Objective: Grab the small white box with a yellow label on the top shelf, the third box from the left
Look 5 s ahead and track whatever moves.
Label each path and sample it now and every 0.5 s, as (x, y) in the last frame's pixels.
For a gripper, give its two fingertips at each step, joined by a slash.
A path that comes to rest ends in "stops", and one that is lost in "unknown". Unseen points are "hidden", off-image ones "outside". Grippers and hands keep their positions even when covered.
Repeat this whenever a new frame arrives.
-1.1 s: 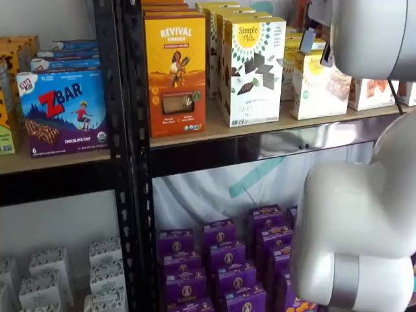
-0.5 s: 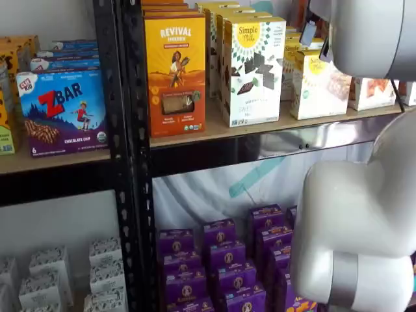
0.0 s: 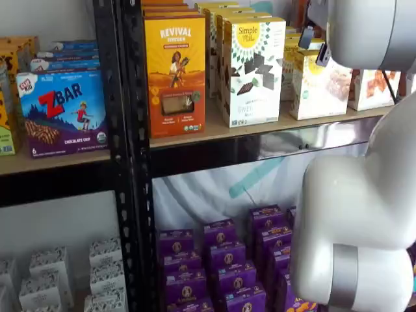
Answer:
small white box with yellow label: (321, 84) (321, 84) (321, 84) (321, 84) (321, 84) (321, 84) (322, 84) (323, 84) (325, 84) (328, 85) (332, 93)
robot gripper: (303, 49)/(321, 66) (303, 53)/(324, 71) (304, 58)/(327, 76) (306, 61)/(326, 78) (308, 64)/(323, 78) (310, 66)/(321, 77) (313, 68)/(320, 76) (314, 68)/(321, 75) (315, 68)/(322, 75) (319, 68)/(325, 75) (324, 74)/(330, 81)

